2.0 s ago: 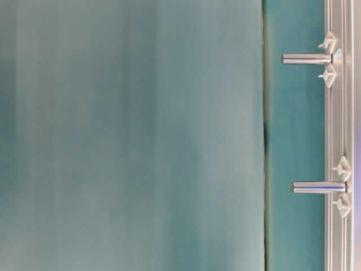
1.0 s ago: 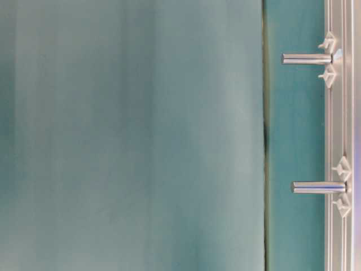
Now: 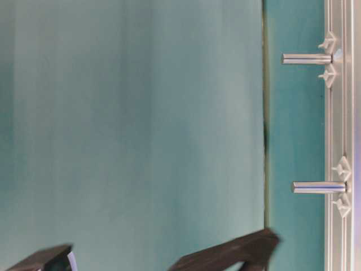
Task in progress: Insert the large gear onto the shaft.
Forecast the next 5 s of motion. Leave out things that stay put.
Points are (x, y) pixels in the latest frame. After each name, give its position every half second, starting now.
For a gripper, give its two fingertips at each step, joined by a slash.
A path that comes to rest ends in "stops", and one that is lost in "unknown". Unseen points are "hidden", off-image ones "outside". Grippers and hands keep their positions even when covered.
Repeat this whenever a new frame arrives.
robot's left gripper: (248, 236)/(249, 238) (305, 213)/(307, 214) (345, 215)/(349, 217) outside outside (351, 193)/outside (360, 189)/outside outside outside outside outside

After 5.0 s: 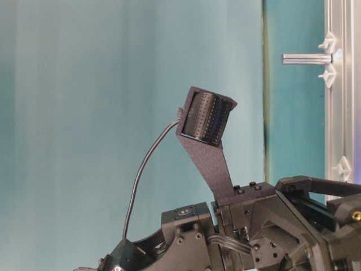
large blue gear: hidden hidden hidden hidden (350, 184) (309, 144) (249, 112) (232, 87) (237, 70) (250, 57) (270, 52)
robot's left gripper: outside outside outside outside (331, 155)/outside (245, 116)/(267, 124) (208, 101)/(222, 106) (199, 83)/(213, 87) (195, 59)/(209, 58) (220, 54)/(236, 51) (237, 47)/(257, 41)

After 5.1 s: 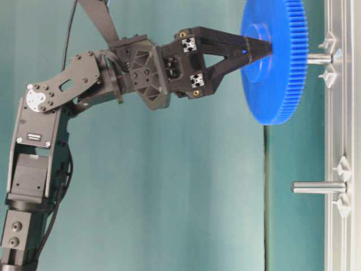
large blue gear: (275, 51) (281, 51) (282, 58) (284, 56) (285, 55) (285, 55) (286, 58) (285, 58) (285, 56) (285, 56) (322, 59)
robot's left gripper: (240, 46)/(260, 40) (252, 50)/(273, 44) (251, 56)/(272, 50) (251, 52)/(272, 42) (260, 56)/(282, 44) (258, 57)/(280, 43) (259, 63)/(280, 52) (257, 61)/(279, 50) (253, 53)/(274, 39) (249, 51)/(270, 35) (216, 38)/(231, 20)

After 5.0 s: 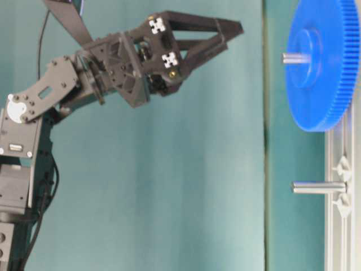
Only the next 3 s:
robot's left gripper: (216, 39)/(231, 21) (216, 40)/(231, 22) (211, 45)/(224, 25) (200, 45)/(210, 23) stops

